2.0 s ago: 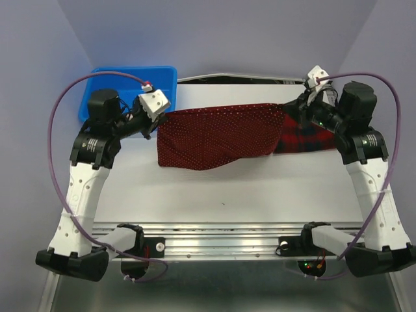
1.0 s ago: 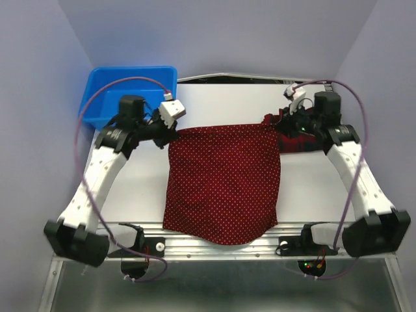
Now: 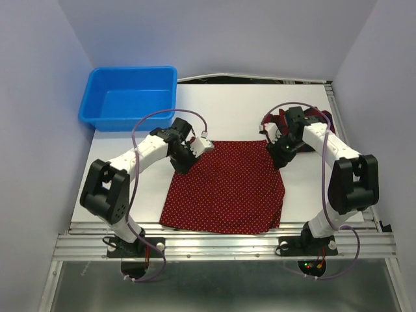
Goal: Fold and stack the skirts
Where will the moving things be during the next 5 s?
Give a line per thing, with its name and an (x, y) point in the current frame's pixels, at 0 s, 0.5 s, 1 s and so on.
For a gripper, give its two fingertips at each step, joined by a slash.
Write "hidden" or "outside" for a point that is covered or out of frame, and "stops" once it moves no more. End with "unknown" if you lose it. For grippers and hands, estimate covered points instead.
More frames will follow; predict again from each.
red polka-dot skirt: (226, 189) (222, 182) (208, 172) (203, 176) (207, 174) (215, 174) (210, 187) stops
robot's left gripper: (186, 171)/(187, 173) (181, 160)/(181, 160) (171, 145)/(176, 150) (168, 159)/(173, 163) (176, 151)/(181, 154) (185, 141)/(190, 146) (186, 153)/(190, 157) (184, 154)/(190, 160) (176, 128)/(181, 137) (172, 135)/(174, 145) (171, 142)/(171, 145)
robot's right gripper: (276, 168)/(279, 163) (273, 169)/(277, 165) (252, 175)/(256, 170) (252, 181)/(254, 178) (236, 176)/(237, 174) (254, 187)/(254, 186) (244, 218)/(244, 216) (244, 186)/(246, 177) (247, 146)/(251, 140) (249, 149)/(253, 143) (251, 149)/(253, 147)

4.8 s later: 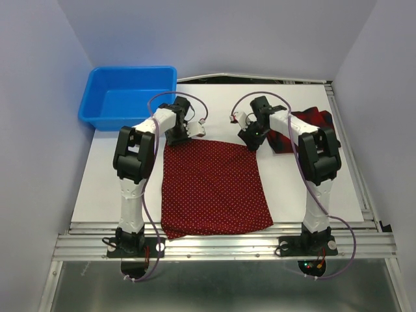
red polka-dot skirt: (213, 189) (213, 189) (221, 169) (225, 162) (227, 174) (230, 180) (230, 182) (230, 184) (230, 184) (224, 182) (217, 176)
blue plastic bin: (129, 97) (129, 97) (132, 93) (134, 91) stops
robot's left gripper: (171, 140)/(172, 146) (172, 141)/(172, 141) (177, 121)/(177, 121) (174, 107)/(174, 107) (181, 151)/(181, 151) (186, 187)/(186, 187) (187, 196)/(187, 196) (190, 199)/(189, 213) (192, 186)/(195, 195) (185, 177)/(188, 181) (186, 137)/(191, 142)
robot's right gripper: (250, 150)/(253, 145) (253, 148)/(253, 148) (263, 123)/(263, 123) (267, 117)/(267, 117) (273, 139)/(273, 139) (279, 163)/(279, 163) (279, 171)/(279, 171) (281, 189)/(282, 176) (270, 168)/(273, 159) (264, 194)/(266, 186) (235, 203)/(237, 192)

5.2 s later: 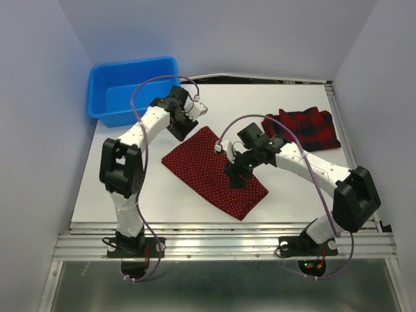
red polka-dot skirt: (214, 172) (216, 172) (220, 167) (220, 167) (219, 167) (218, 167) (219, 170) (222, 179) (224, 190) (224, 191) (222, 195)
robot's left gripper: (179, 135)/(184, 141) (176, 174)/(179, 177) (187, 147)/(190, 150) (170, 128)/(182, 141) (211, 194)/(212, 211) (221, 208)/(220, 221) (225, 211)/(225, 212) (225, 215)/(225, 215) (223, 228)/(223, 228) (224, 223)/(224, 223) (227, 188)/(227, 188)
robot's right gripper: (230, 188)/(233, 177) (244, 195)/(247, 187) (233, 201)/(236, 194) (222, 175)/(229, 167) (216, 179)/(221, 177) (219, 190)/(223, 189) (220, 193)/(223, 192) (220, 197)/(224, 195) (215, 148)/(221, 142) (221, 156)/(225, 154) (218, 172)/(219, 171)

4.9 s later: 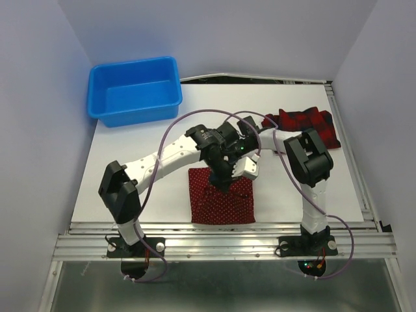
red polka-dot skirt: (222, 196) (221, 192) (221, 190) (221, 189) (221, 189) (222, 185) (226, 168) (230, 159) stops
robot's left gripper: (227, 192)/(227, 192) (221, 173)/(221, 173) (223, 166)/(223, 166) (222, 155)/(221, 162) (205, 158)/(209, 164) (203, 180)/(205, 181) (207, 157)/(208, 157) (192, 134)/(205, 137) (191, 164)/(208, 160) (200, 164)/(216, 160) (205, 162)/(208, 161)
robot's right gripper: (218, 171)/(219, 170) (217, 174)/(219, 172) (217, 175)/(219, 173) (218, 153)/(224, 150) (234, 140)/(241, 136) (234, 187)/(240, 185) (238, 166)/(245, 164) (238, 142)/(252, 139) (246, 151)/(263, 149) (247, 153)/(263, 152) (250, 153)/(253, 153)

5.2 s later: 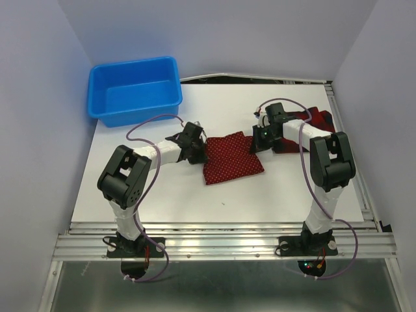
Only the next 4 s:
red polka-dot skirt: (232, 158) (236, 150) (246, 132) (283, 119) (305, 123) (304, 129) stops
robot's left gripper: (207, 161)/(207, 161) (213, 149)/(213, 149) (224, 133)/(224, 133) (263, 115)/(263, 115) (281, 125)/(281, 125) (274, 127)/(280, 127) (250, 100)/(267, 102) (178, 81)/(199, 88) (160, 147)/(178, 157)
robot's right gripper: (250, 152)/(250, 152) (254, 144)/(254, 144) (264, 126)/(264, 126) (303, 114)/(303, 114) (326, 115)/(326, 115) (325, 124)/(328, 124) (318, 110)/(338, 112) (309, 104)/(328, 105) (266, 168)/(282, 164)

